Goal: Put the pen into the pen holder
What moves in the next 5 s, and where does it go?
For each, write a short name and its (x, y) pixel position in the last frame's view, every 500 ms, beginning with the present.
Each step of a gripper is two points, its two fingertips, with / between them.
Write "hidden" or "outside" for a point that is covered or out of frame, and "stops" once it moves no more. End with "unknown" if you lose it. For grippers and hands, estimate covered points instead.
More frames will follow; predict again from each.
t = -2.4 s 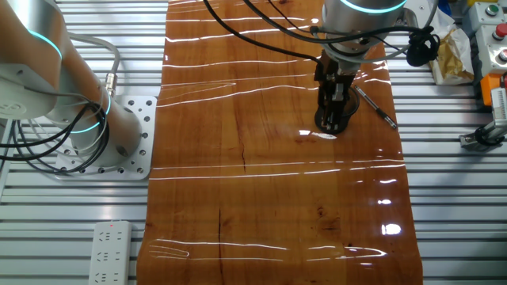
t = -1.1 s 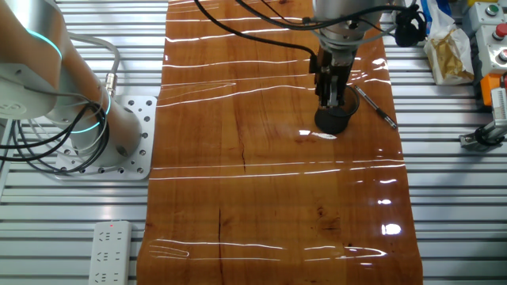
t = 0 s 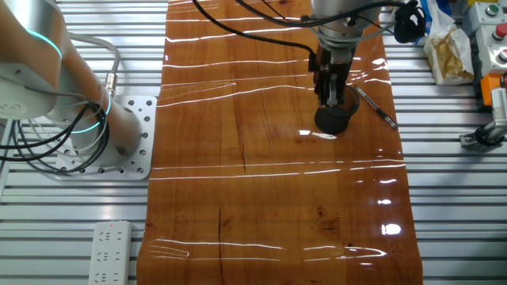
gripper: (322, 106)/(322, 106) (353, 105)/(353, 105) (384, 109)/(384, 109) (395, 111)/(395, 111) (393, 113)/(393, 113) (395, 112)/(395, 112) (394, 115)/(394, 115) (390, 115)/(390, 120) (383, 116)/(381, 130) (387, 114)/(385, 128) (387, 115)/(385, 129)

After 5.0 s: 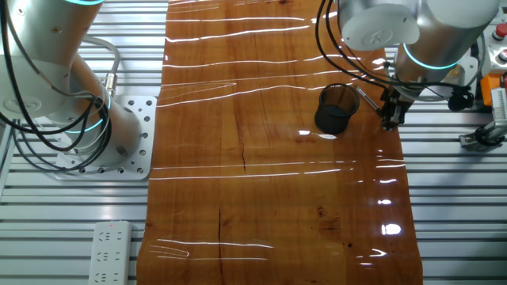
black and silver pen: (375, 107) (375, 111) (377, 110) (382, 98) (387, 93) (390, 89) (393, 83) (389, 85) (388, 89) stops
gripper: (387, 115)/(385, 129) (388, 118)/(388, 124) (391, 116)/(391, 119) (397, 104)/(397, 107) (402, 98)/(402, 101) (403, 90)/(403, 94) (402, 86)/(403, 89) (402, 86)/(403, 90) (403, 91)/(404, 95) stops

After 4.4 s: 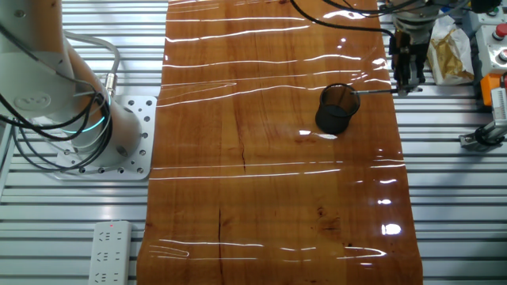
black and silver pen: (386, 92) (387, 92) (387, 92) (387, 92) (387, 91) (389, 93) (390, 93) (390, 94) (389, 92) (382, 93) (375, 95)
gripper: (400, 92)/(401, 95) (401, 93)/(401, 96) (401, 92)/(402, 96) (402, 91)/(403, 95) (402, 90)/(403, 93) (403, 92)/(404, 95) (405, 94)/(405, 98) (405, 94)/(405, 98) (403, 93)/(403, 96) (397, 95)/(397, 98) (391, 96)/(391, 99)

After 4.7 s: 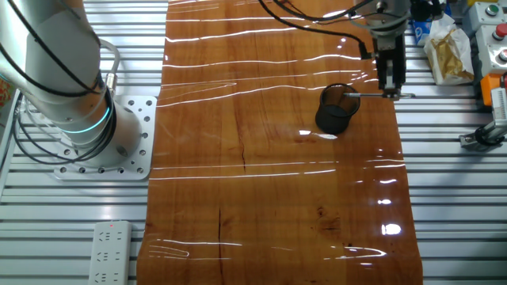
black and silver pen: (379, 95) (372, 96) (366, 96) (360, 98) (362, 98) (362, 97) (362, 96) (362, 96) (362, 96) (358, 99) (356, 97)
gripper: (394, 97)/(393, 100) (391, 95)/(391, 98) (382, 98)/(381, 101) (376, 99)/(376, 102) (377, 99)/(377, 102) (377, 97)/(377, 101) stops

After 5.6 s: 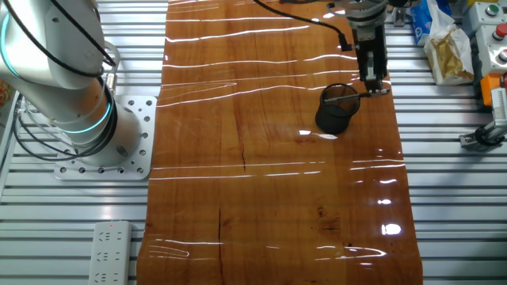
black and silver pen: (356, 97) (356, 97) (356, 97) (356, 97) (356, 97) (356, 97) (356, 96) (356, 94) (350, 88) (347, 83) (348, 83)
black mesh pen holder: (337, 108) (337, 108) (337, 108) (337, 108) (337, 108) (337, 108) (337, 108) (336, 108) (328, 103) (324, 101) (324, 101)
gripper: (376, 88)/(376, 95) (373, 88)/(373, 88) (390, 83)/(390, 84) (388, 76)/(387, 91) (387, 78)/(386, 93) (383, 87)/(382, 101) (381, 87)/(381, 102) (380, 91)/(380, 100) (379, 92)/(379, 95) (379, 85)/(380, 88) (381, 85)/(381, 88)

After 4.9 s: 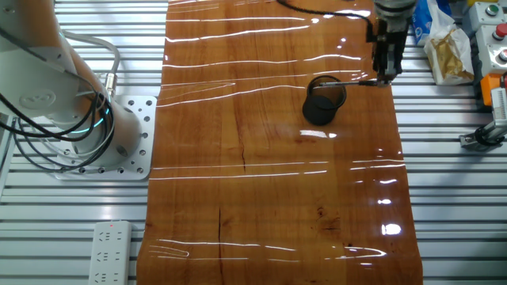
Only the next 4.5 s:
gripper: (381, 85)/(381, 87) (384, 84)/(384, 87) (384, 85)/(384, 87) (379, 87)/(379, 90) (376, 85)/(376, 88) (373, 86)/(373, 88) (372, 85)/(372, 88) (372, 87)/(372, 89) (376, 91)/(376, 94) (367, 74)/(367, 86)

